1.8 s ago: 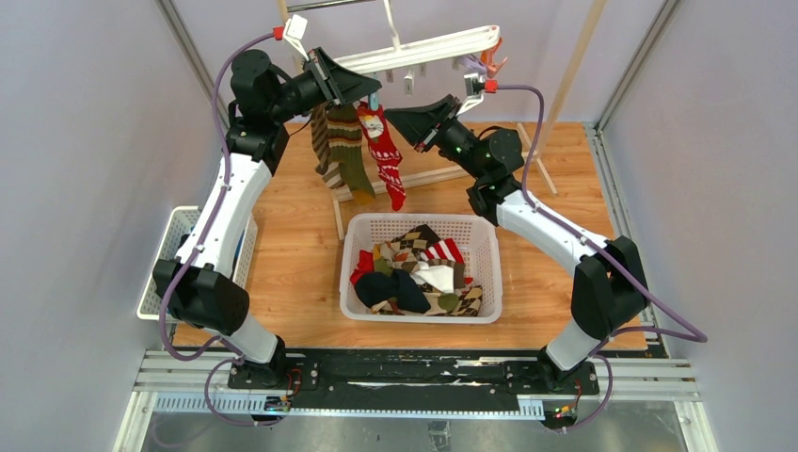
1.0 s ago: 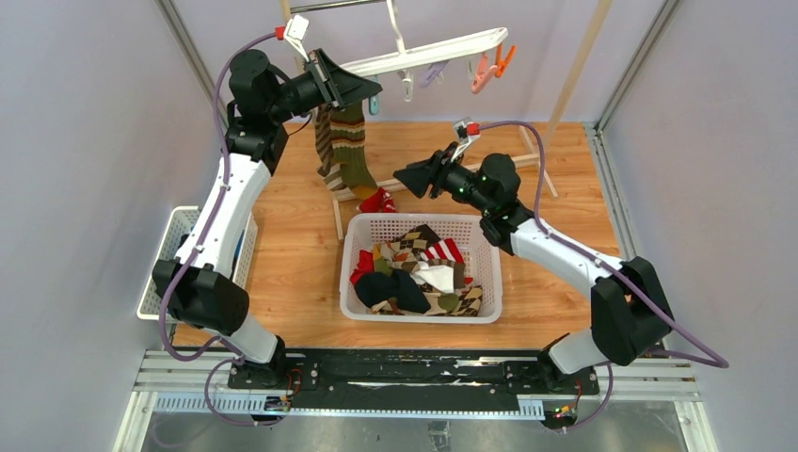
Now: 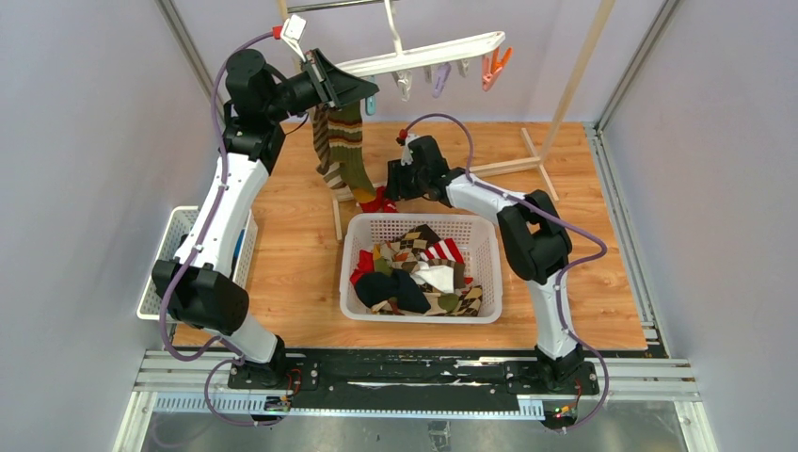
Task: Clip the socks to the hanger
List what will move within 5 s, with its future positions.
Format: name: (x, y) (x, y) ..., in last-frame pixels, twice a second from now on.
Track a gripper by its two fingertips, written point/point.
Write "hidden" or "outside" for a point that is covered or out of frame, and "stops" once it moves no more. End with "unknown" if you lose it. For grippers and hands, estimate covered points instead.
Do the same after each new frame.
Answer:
red Christmas sock: (380, 202) (395, 191) (405, 233) (406, 263) (406, 265) (406, 267) (410, 257) (406, 232) (383, 198) (370, 174) (369, 158)
robot's right gripper: (385, 195)/(396, 192) (391, 185)/(391, 185) (397, 242)/(397, 242) (419, 275)/(432, 261) (414, 266)/(428, 241) (398, 256)/(401, 236) (396, 248)/(396, 247) (393, 171)/(394, 170) (365, 161)/(365, 161) (371, 132)/(371, 132) (374, 118)/(374, 118)

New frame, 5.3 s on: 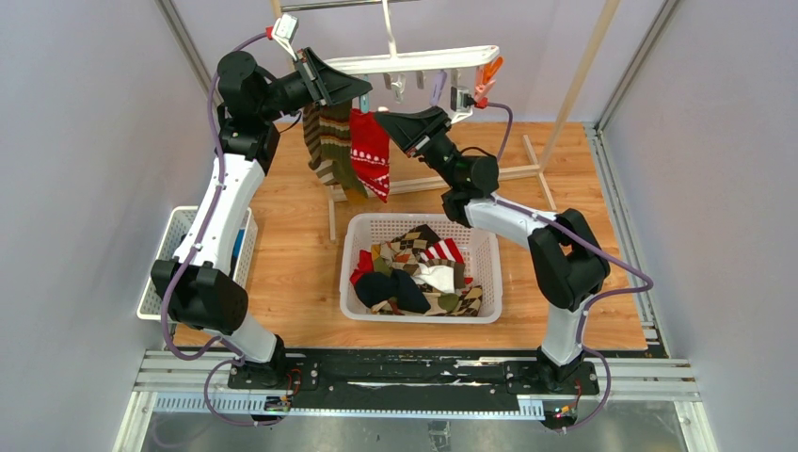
red Christmas sock: (369, 152) (369, 151) (373, 147) (374, 146) (374, 145) (375, 144) (374, 138) (372, 126) (366, 131) (376, 133) (384, 138)
olive striped sock: (339, 149) (339, 149) (340, 149) (340, 149) (341, 149) (342, 150) (346, 139) (354, 110) (352, 122) (354, 133) (353, 152)
brown striped sock: (317, 146) (317, 146) (317, 146) (317, 146) (317, 146) (321, 145) (327, 131) (337, 97) (330, 100) (330, 123) (327, 144)
robot's left gripper: (369, 85)/(369, 84) (369, 85)/(369, 84) (369, 85)/(369, 84) (368, 85)/(369, 84) (368, 85)/(369, 84) (365, 89)/(369, 83) (353, 107)/(358, 100) (351, 124)/(356, 118) (351, 117)/(356, 113) stops
robot's right gripper: (376, 112)/(375, 112) (376, 109)/(376, 109) (376, 105)/(376, 104) (376, 102)/(376, 102) (376, 100)/(376, 100) (375, 98)/(375, 98) (374, 118)/(376, 114) (384, 119)/(391, 109) (386, 138)/(395, 129) (402, 151)/(412, 143) (420, 116)/(429, 107)

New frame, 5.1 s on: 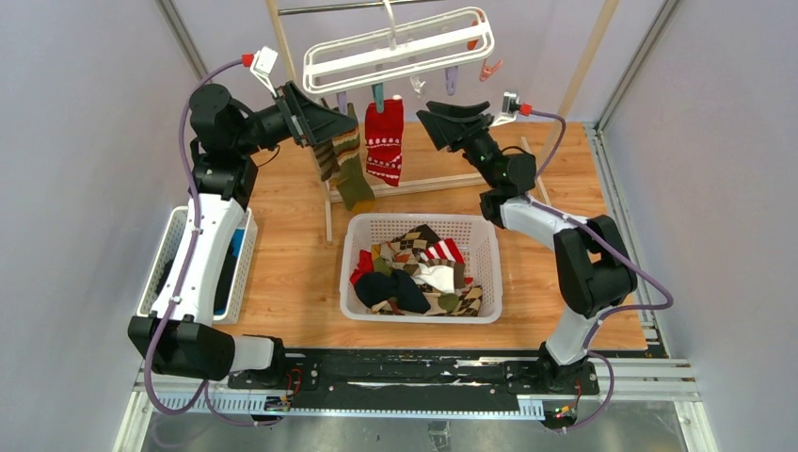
robot's right gripper: (419, 111)/(427, 102) (417, 94)/(419, 89) (417, 123)/(422, 116) (418, 93)/(418, 83) (415, 100)/(414, 93) (415, 91)/(411, 85) (411, 87)/(405, 83) (409, 98)/(405, 96) (417, 95)/(413, 91) (426, 95)/(422, 92) (421, 83)/(416, 81)

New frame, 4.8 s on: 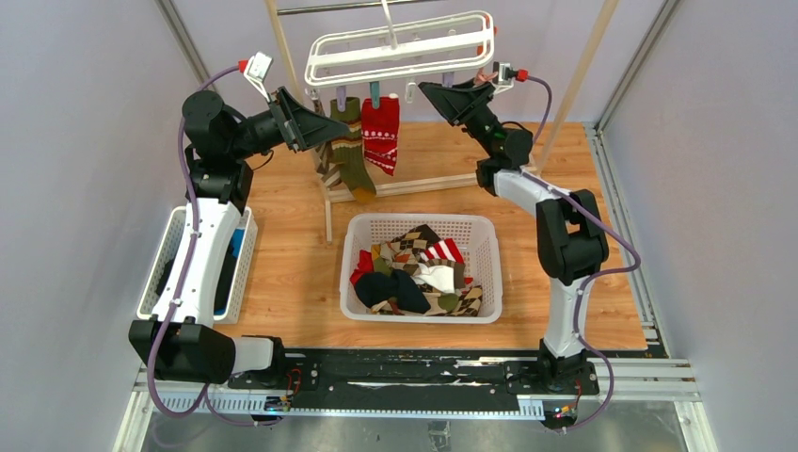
olive striped sock: (352, 151) (357, 151) (354, 154) (360, 151) (356, 149) (352, 148) (350, 146) (352, 147) (351, 146) (356, 134) (352, 137)
brown striped sock: (327, 147) (332, 151) (330, 157) (337, 151) (333, 148) (329, 145) (326, 144) (329, 143) (330, 139) (334, 113) (331, 116)
robot's left gripper: (343, 125)/(347, 125) (343, 125)/(347, 124) (343, 125)/(347, 124) (342, 125)/(346, 125) (342, 129)/(345, 129) (342, 130)/(345, 130) (341, 129)/(344, 129) (340, 129)/(343, 129) (342, 126)/(348, 128) (351, 109)/(364, 113) (368, 105)/(380, 104)
robot's right gripper: (426, 86)/(421, 83) (416, 85)/(410, 84) (416, 92)/(411, 92) (423, 118)/(433, 112) (396, 103)/(414, 93) (400, 102)/(420, 93) (401, 94)/(411, 89) (400, 97)/(404, 95) (388, 107)/(392, 104) (378, 104)/(383, 101) (375, 110)/(380, 108)

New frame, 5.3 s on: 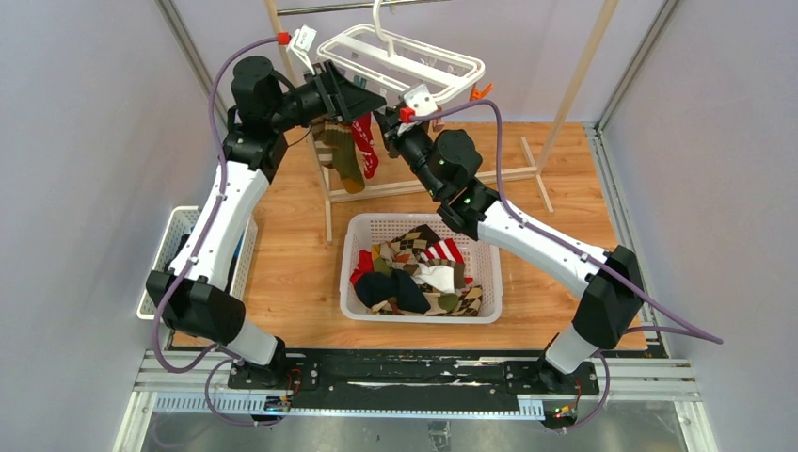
brown striped sock: (325, 132) (335, 116) (329, 124) (323, 132) (316, 136) (308, 134) (309, 138) (336, 125) (329, 126) (329, 130) (337, 134)
robot's left gripper: (374, 98)/(385, 98) (380, 94)/(385, 94) (380, 92)/(383, 92) (382, 92)/(385, 91) (383, 89)/(386, 89) (385, 91)/(387, 90) (383, 90)/(386, 90) (384, 90)/(386, 90) (380, 92)/(387, 91) (353, 98)/(370, 99) (365, 102)/(381, 100)
robot's right gripper: (373, 111)/(378, 108) (371, 113)/(376, 110) (379, 126)/(393, 119) (384, 125)/(388, 119) (403, 128)/(408, 121) (389, 125)/(391, 123) (386, 114)/(383, 112) (384, 106)/(381, 105) (382, 105)/(381, 105) (388, 104)/(389, 103) (380, 105)/(382, 103)

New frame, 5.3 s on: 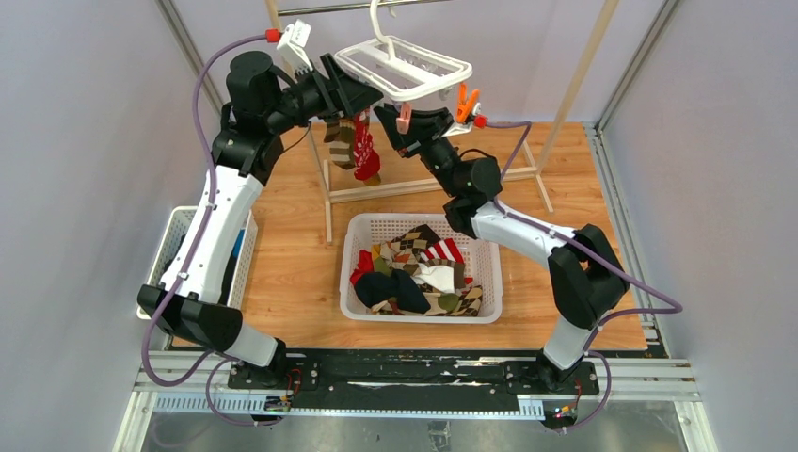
brown striped sock: (340, 136) (344, 132) (348, 127) (350, 123) (349, 118) (343, 119) stops
brown argyle sock: (409, 243) (409, 243) (409, 243) (409, 243) (409, 243) (409, 243) (409, 243) (408, 244) (406, 243) (405, 234) (404, 227)
robot's right gripper: (377, 107)/(379, 104) (374, 108)/(377, 106) (372, 109)/(375, 107) (369, 110)/(372, 108) (360, 122)/(378, 109) (390, 176)/(411, 165) (399, 241)/(418, 232) (415, 242)/(439, 243) (411, 223)/(430, 228) (416, 222)/(417, 222) (419, 186)/(420, 186)

